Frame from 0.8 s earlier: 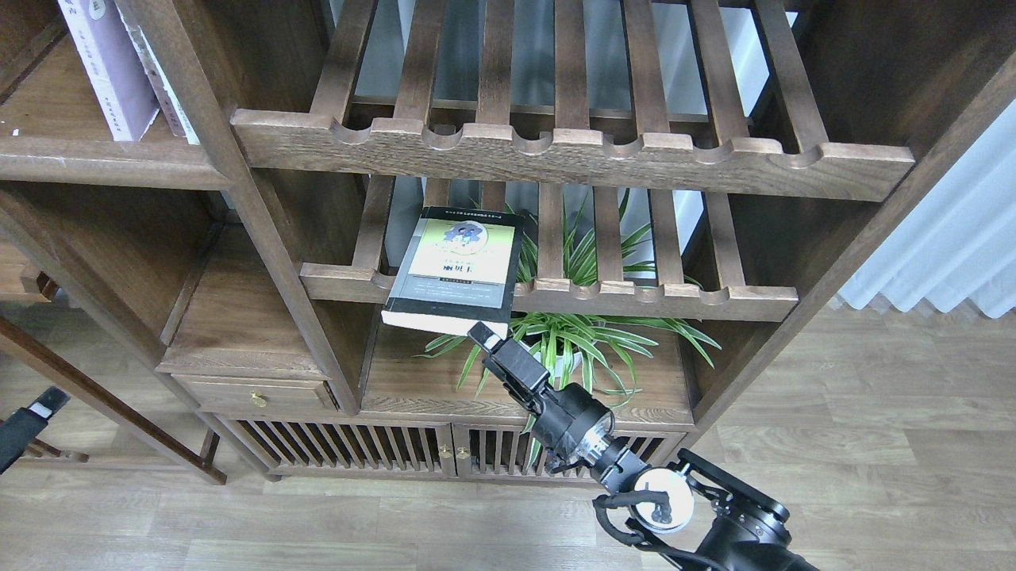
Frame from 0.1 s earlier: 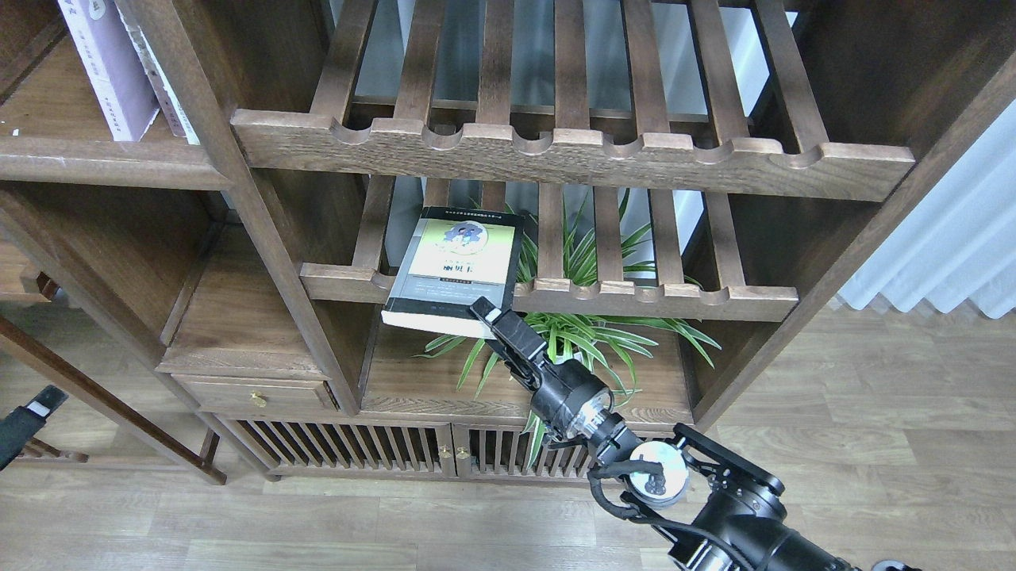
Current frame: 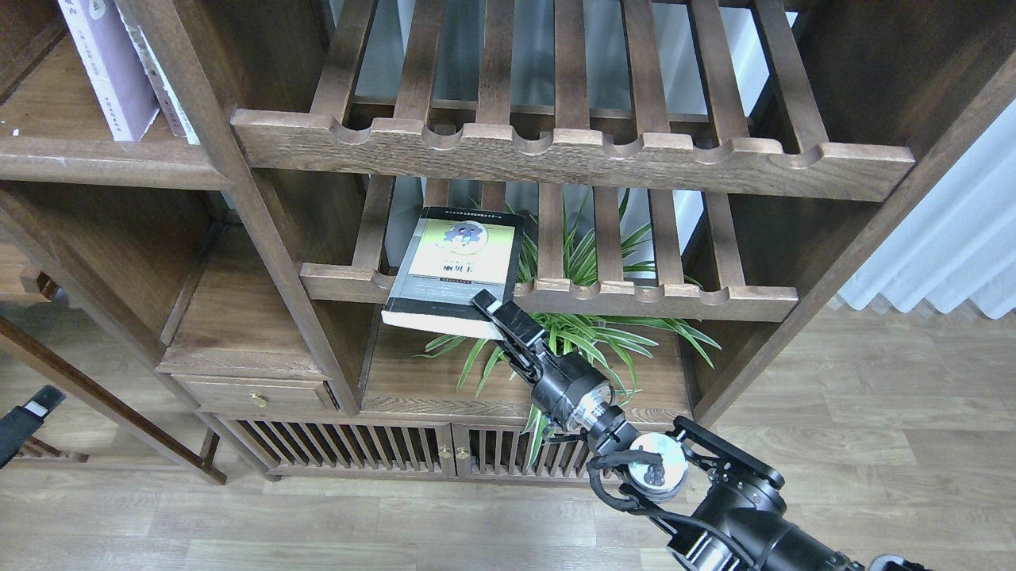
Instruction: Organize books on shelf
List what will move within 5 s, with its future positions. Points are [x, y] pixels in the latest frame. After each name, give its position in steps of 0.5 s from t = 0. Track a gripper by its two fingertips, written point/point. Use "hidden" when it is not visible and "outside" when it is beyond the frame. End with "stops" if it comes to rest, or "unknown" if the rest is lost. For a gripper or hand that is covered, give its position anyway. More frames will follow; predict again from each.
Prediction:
book with green and black cover: [454, 270] [433, 302] [413, 334] [396, 395] [383, 432] [370, 462] [371, 468] [349, 466] [226, 405] [61, 288] [0, 232]
robot's left gripper: [12, 381]/[84, 430] [9, 384]/[81, 433] [39, 387]/[112, 432] [184, 442]/[240, 487] [247, 427]/[298, 472] [325, 433]/[368, 472] [366, 441]/[372, 446] [320, 438]/[325, 442] [215, 384]/[222, 389] outside outside
robot's right gripper: [502, 295]/[468, 323] [479, 293]/[477, 295] [445, 367]/[443, 370] [421, 450]/[418, 454] [407, 476]/[405, 479] [401, 491]/[399, 495] [401, 501]/[398, 505] [427, 468]/[395, 526] [431, 466]/[393, 544] [433, 471]/[395, 549] [433, 478]/[395, 556]

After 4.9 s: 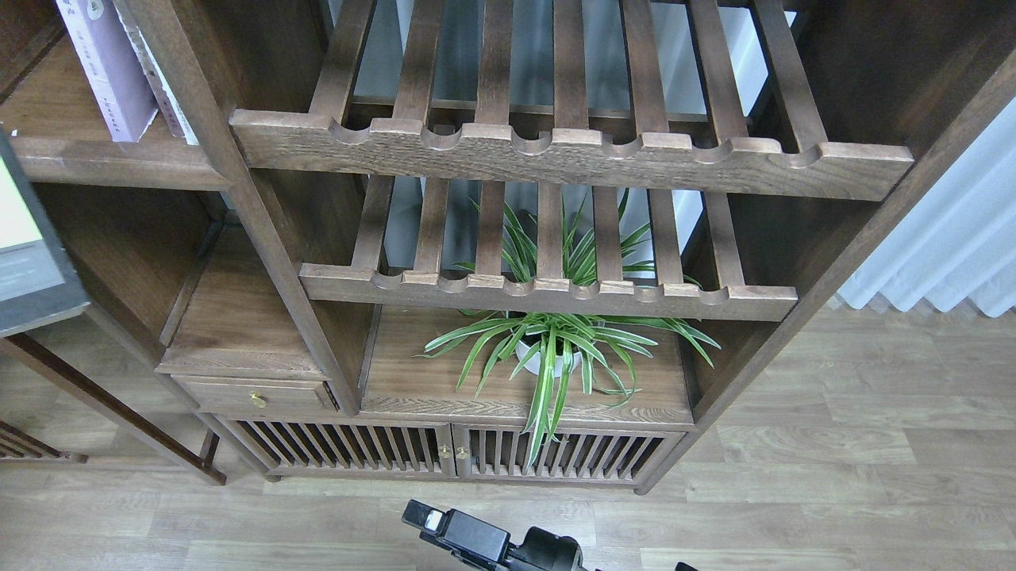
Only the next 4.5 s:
book with green and black cover: [0, 232] hidden hidden hidden [19, 0] [36, 20] [53, 46] [70, 70] [68, 71] [61, 75]
robot's left gripper: outside outside outside outside outside outside outside outside [4, 130]/[66, 187] [84, 242]/[142, 290]
robot's right gripper: [434, 477]/[396, 556] [433, 489]/[396, 569] [433, 492]/outside [434, 491]/[396, 569] [434, 492]/outside [435, 489]/[397, 568] [456, 452]/[415, 524] [470, 411]/[425, 479] [478, 398]/[433, 464] [480, 395]/[435, 459]

